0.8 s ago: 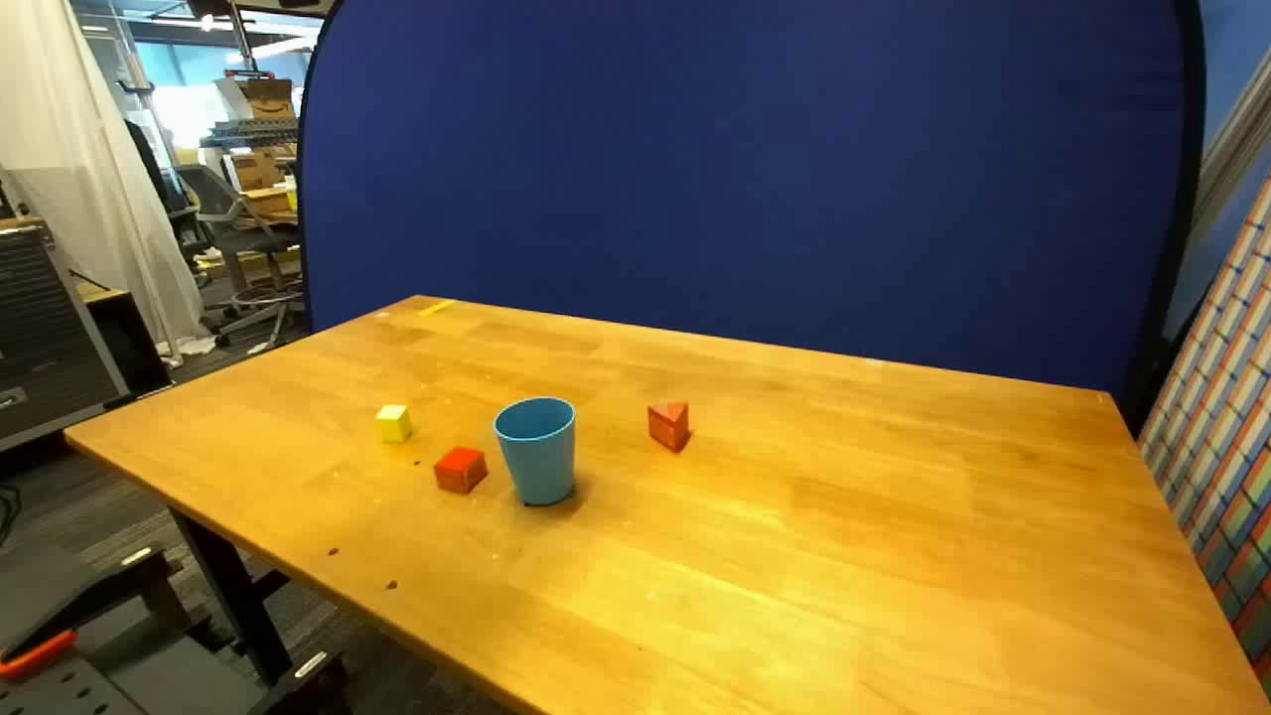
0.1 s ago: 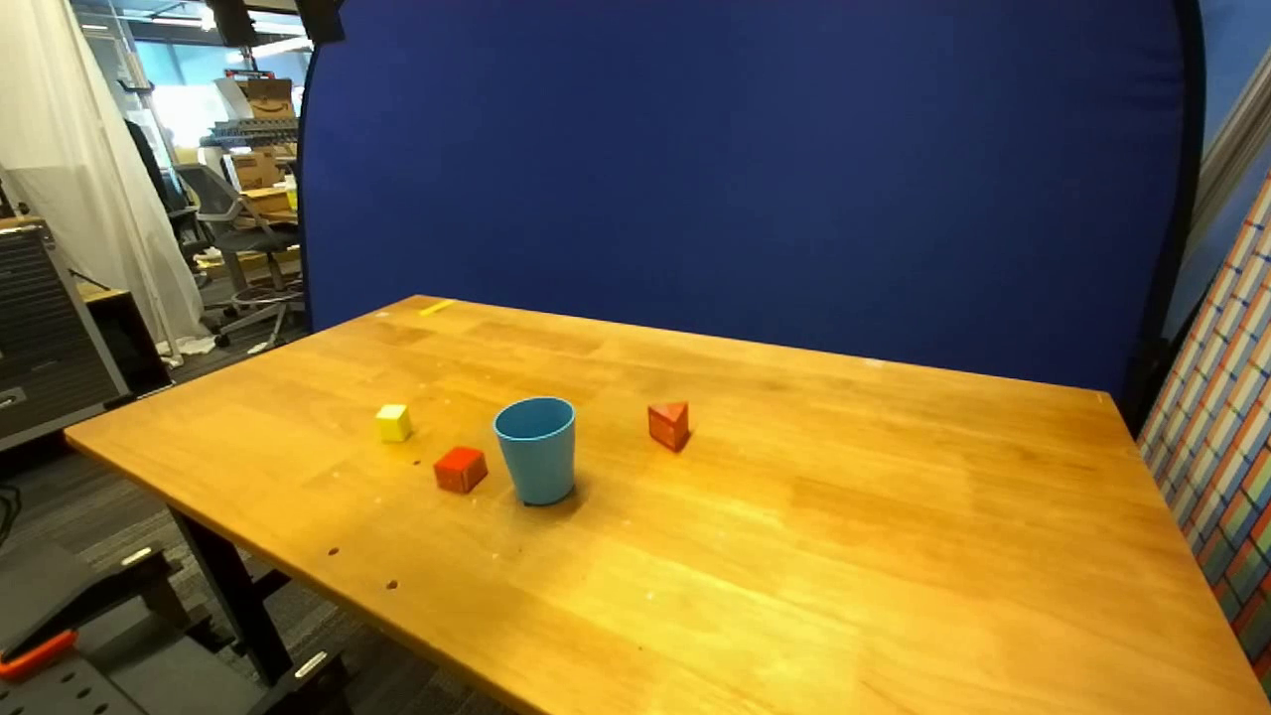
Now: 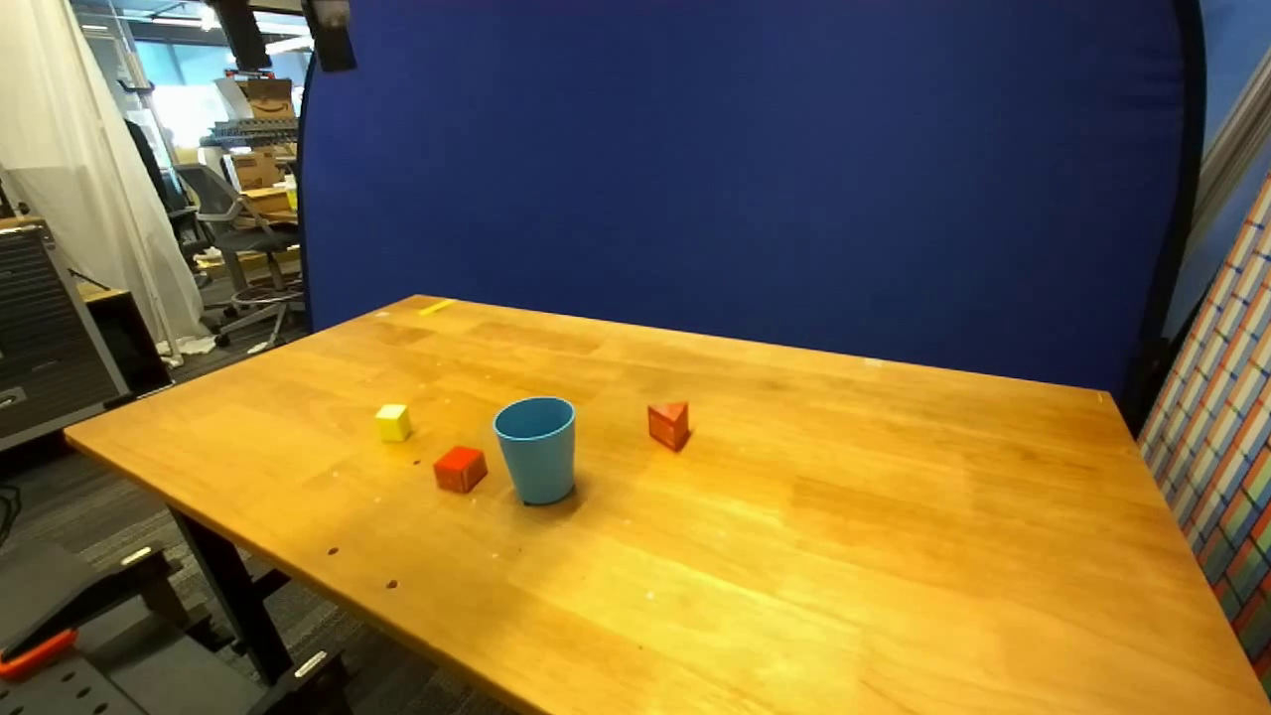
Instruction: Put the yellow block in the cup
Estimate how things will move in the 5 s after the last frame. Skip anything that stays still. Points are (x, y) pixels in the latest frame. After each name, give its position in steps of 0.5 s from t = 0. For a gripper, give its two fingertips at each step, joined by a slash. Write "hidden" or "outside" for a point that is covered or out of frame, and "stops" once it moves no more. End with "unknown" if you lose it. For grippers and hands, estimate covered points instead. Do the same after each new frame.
yellow block: (393, 423) (393, 423) (393, 423) (393, 423) (393, 423) (391, 414) (459, 364) (516, 327) (516, 350) hidden hidden
gripper: (341, 70)/(262, 70) (387, 245)/(318, 232) (423, 339)/(363, 330) (431, 401)/(376, 394) (412, 428)/(368, 423) (401, 425)/(381, 422) (469, 364)/(452, 358) (533, 341)/(518, 331) (522, 373)/(510, 361) (523, 391)/(507, 370) (538, 368)/(508, 333)

